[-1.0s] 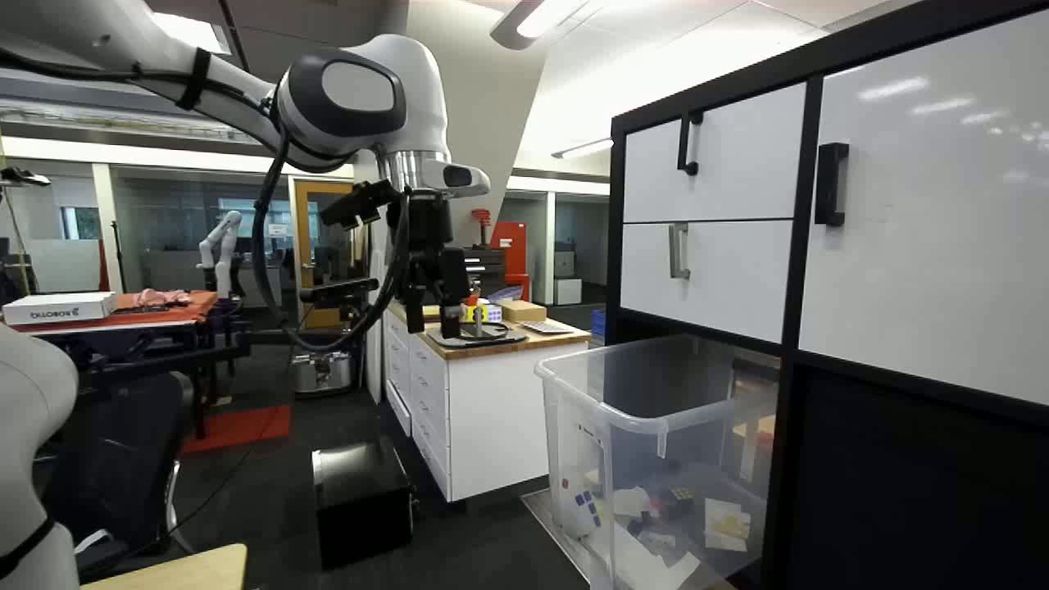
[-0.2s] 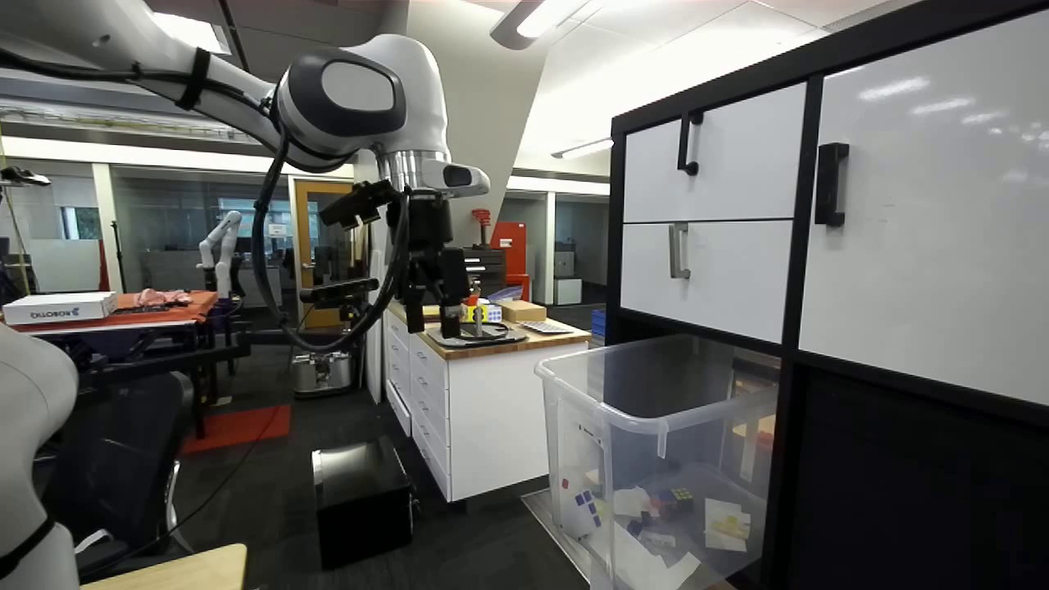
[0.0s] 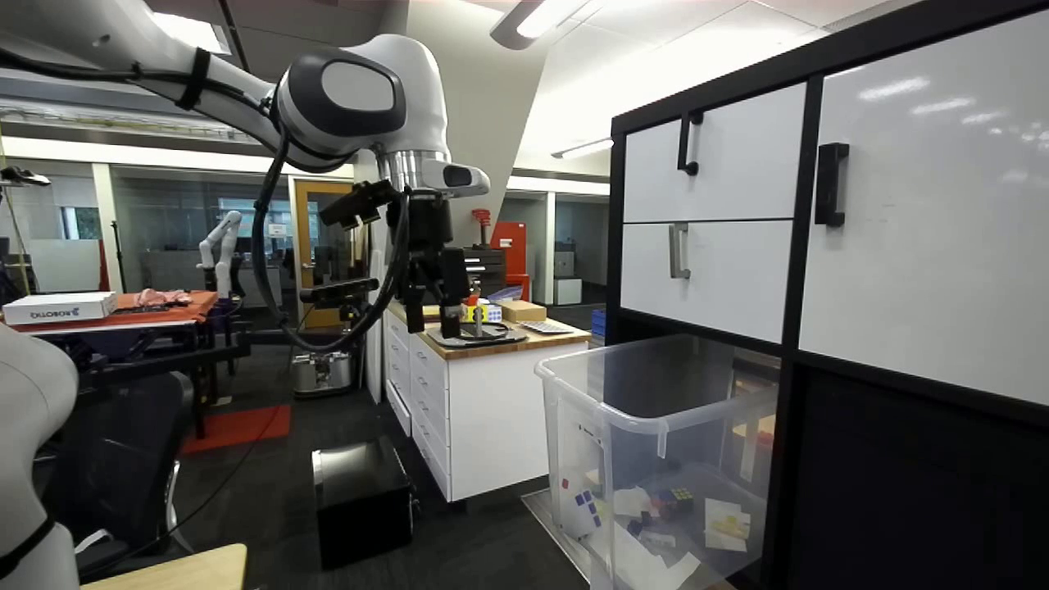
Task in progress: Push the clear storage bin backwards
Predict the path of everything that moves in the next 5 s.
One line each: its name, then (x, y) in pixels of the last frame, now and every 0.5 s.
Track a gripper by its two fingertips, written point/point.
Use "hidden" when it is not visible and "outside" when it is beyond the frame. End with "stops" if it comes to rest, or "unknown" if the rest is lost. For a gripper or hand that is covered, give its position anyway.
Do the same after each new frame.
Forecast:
clear plastic storage bin: (661, 464) (661, 464) (661, 464) (661, 464) (661, 464) (661, 464) (661, 464) (668, 461) (682, 455) (692, 448) (696, 445)
gripper: (453, 336)/(420, 332) (459, 334)/(426, 330) (483, 361)/(451, 351) (501, 416)/(468, 399) (524, 452)/(493, 432) (547, 444)/(531, 433) (550, 423)/(550, 423) (568, 419)/(568, 419) (598, 411)/(598, 411) (625, 398)/(625, 398) (642, 393)/(641, 392)

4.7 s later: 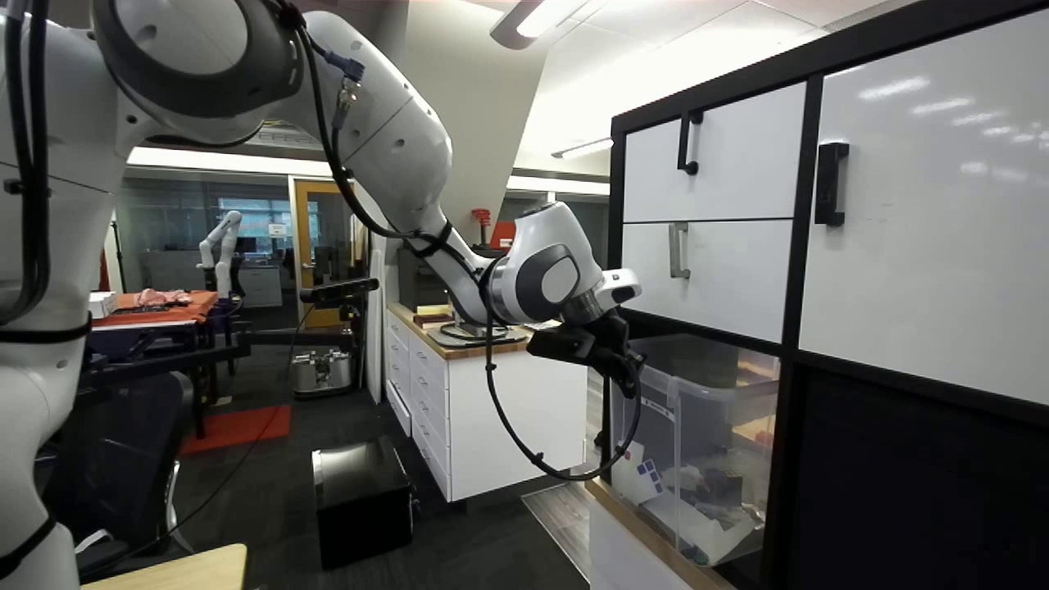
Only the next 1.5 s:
gripper: (631, 395)/(631, 395) (645, 393)/(645, 393) (639, 408)/(623, 404) (583, 418)/(551, 406)

